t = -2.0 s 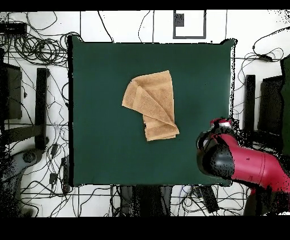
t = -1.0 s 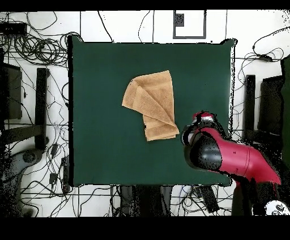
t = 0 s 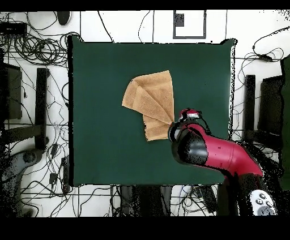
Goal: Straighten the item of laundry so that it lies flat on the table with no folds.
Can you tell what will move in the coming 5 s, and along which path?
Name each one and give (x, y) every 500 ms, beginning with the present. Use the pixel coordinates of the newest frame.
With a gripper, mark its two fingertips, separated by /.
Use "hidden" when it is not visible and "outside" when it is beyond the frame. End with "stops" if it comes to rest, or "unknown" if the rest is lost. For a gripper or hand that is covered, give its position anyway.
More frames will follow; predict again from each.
gripper: (193, 111)/(193, 120) (170, 107)/(171, 116) (151, 101)/(154, 110) (156, 102)/(158, 110) (163, 107)/(165, 116) (166, 110)/(167, 118) (169, 112)/(170, 121) (171, 117)/(171, 117) (174, 116)/(175, 122) (177, 113)/(178, 122) (174, 114)/(176, 122)

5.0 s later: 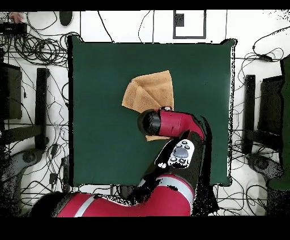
gripper: (174, 114)/(176, 122) (172, 116)/(173, 125) (171, 116)/(172, 124) (171, 113)/(172, 122) (171, 113)/(173, 121) (172, 113)/(173, 122) (172, 114)/(173, 122) (169, 114)/(170, 122) (166, 118)/(168, 127) (165, 123)/(166, 131) (162, 124)/(163, 132)

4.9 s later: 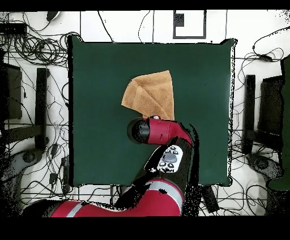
gripper: (160, 124)/(161, 132) (157, 125)/(159, 134) (166, 129)/(167, 139) (181, 133)/(181, 142) (185, 135)/(186, 144) (182, 140)/(183, 148) (180, 144)/(181, 153) (180, 144)/(181, 153) (180, 142)/(180, 150) (178, 138)/(179, 147) (178, 134)/(179, 143)

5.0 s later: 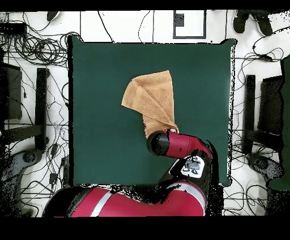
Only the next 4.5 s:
gripper: (178, 134)/(179, 142) (179, 129)/(180, 137) (176, 123)/(177, 132) (172, 119)/(173, 128) (173, 120)/(174, 126) (174, 123)/(174, 123) (176, 122)/(176, 122) (178, 121)/(178, 121) (175, 120)/(175, 120) (179, 121)/(179, 121)

